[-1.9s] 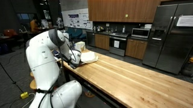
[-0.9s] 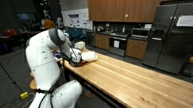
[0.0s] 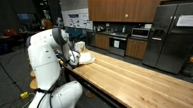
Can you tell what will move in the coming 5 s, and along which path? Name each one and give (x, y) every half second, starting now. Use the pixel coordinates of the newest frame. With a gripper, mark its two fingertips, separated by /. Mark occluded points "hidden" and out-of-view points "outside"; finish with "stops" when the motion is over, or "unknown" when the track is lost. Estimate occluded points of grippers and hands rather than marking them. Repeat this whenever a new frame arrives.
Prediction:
gripper: (78, 63)/(77, 63) (75, 64)/(75, 64) (81, 57)/(81, 57) (81, 59)/(81, 59) (79, 63)/(79, 63) (79, 63)/(79, 62) (79, 62)/(77, 59) (78, 57)/(74, 53) (75, 52)/(71, 48) (73, 53)/(68, 49) (70, 58)/(65, 54)

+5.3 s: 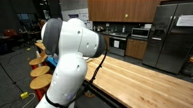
blue cloth: (54, 61) (52, 64) (51, 64) (51, 62) (53, 60) (54, 60) hidden hidden hidden hidden hidden
gripper: (68, 60)/(63, 55) (66, 63)/(60, 58) (65, 64)/(58, 59) (65, 62)/(59, 57) (69, 55)/(63, 49) (74, 54)/(69, 48) (77, 56)/(73, 51) (77, 60)/(73, 55) (75, 62)/(71, 57) (74, 61)/(69, 57) (73, 62)/(68, 58)

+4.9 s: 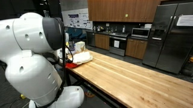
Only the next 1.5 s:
gripper: (73, 61)/(68, 57) (72, 63)/(67, 59) (71, 66)/(65, 62) (68, 68)/(63, 64)

